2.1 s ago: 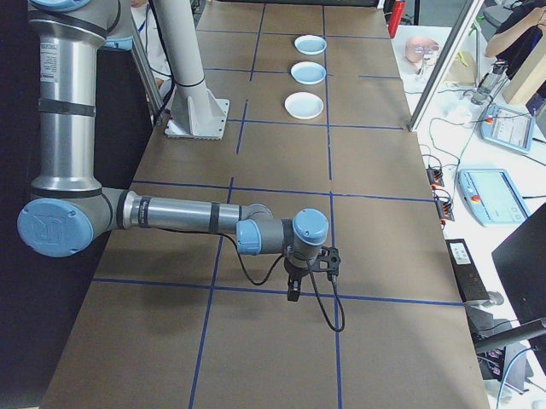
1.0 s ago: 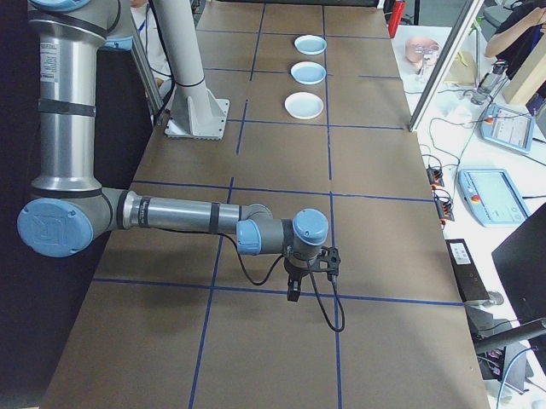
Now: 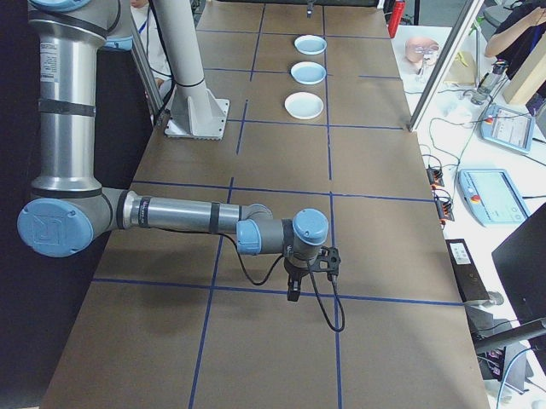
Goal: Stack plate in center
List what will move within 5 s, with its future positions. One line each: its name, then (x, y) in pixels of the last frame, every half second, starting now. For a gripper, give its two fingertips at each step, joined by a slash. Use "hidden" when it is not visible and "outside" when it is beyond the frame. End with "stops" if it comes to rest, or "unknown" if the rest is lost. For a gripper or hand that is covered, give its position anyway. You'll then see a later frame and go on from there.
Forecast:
light blue plate: (311, 44) (311, 44) (311, 44) (311, 44) (311, 44) (310, 44) (309, 43) (309, 42) (315, 45) (314, 52) (313, 58)
right gripper: (309, 18)/(309, 14) (311, 26)/(311, 22) (313, 32)/(313, 28) (312, 35)/(312, 31) (311, 38)/(311, 35) (311, 39)/(311, 36) (311, 37)/(311, 34) (311, 35)/(311, 33) (316, 38)/(316, 36) (315, 45)/(315, 42) (314, 51)/(314, 48)

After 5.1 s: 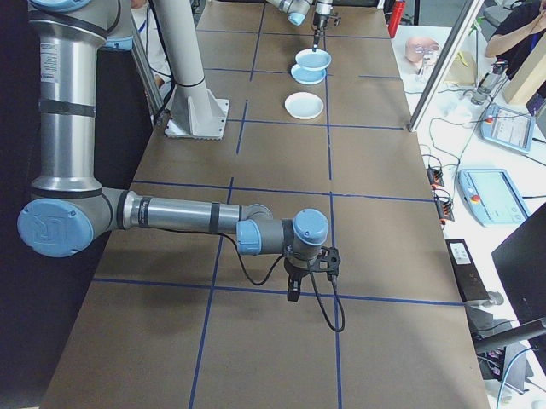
light blue plate: (313, 60) (311, 65) (308, 70) stops
white plate: (304, 106) (304, 106) (304, 106) (304, 106) (304, 106) (304, 106) (304, 106) (304, 105) (305, 104) (306, 103) (307, 94)
right gripper: (314, 52)/(314, 49) (314, 56)/(314, 53) (313, 60)/(313, 56) (315, 63)/(315, 58) (317, 65)/(317, 60) (313, 76)/(313, 71) (308, 88)/(308, 83) (306, 92)/(306, 87) (306, 92)/(306, 88) (306, 92)/(306, 89) (306, 84)/(306, 82)

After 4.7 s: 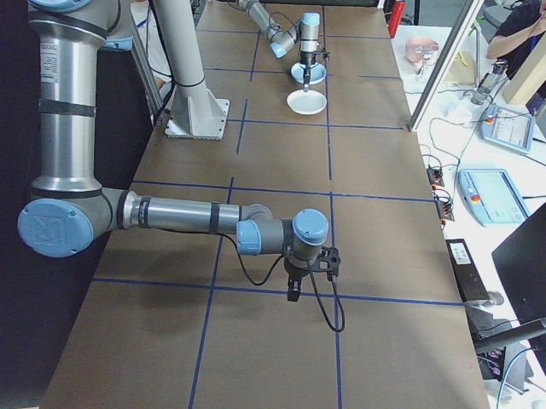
white plate: (306, 102) (307, 90) (308, 77) (309, 67) (310, 66) (310, 65) (310, 67) (309, 70) stops
right gripper: (305, 92)/(305, 89) (307, 80)/(307, 77) (308, 67)/(308, 65) (309, 58)/(309, 55) (309, 57)/(309, 54) (310, 56)/(310, 53) (310, 57)/(310, 54) (311, 58)/(311, 54) (314, 49)/(314, 45) outside outside

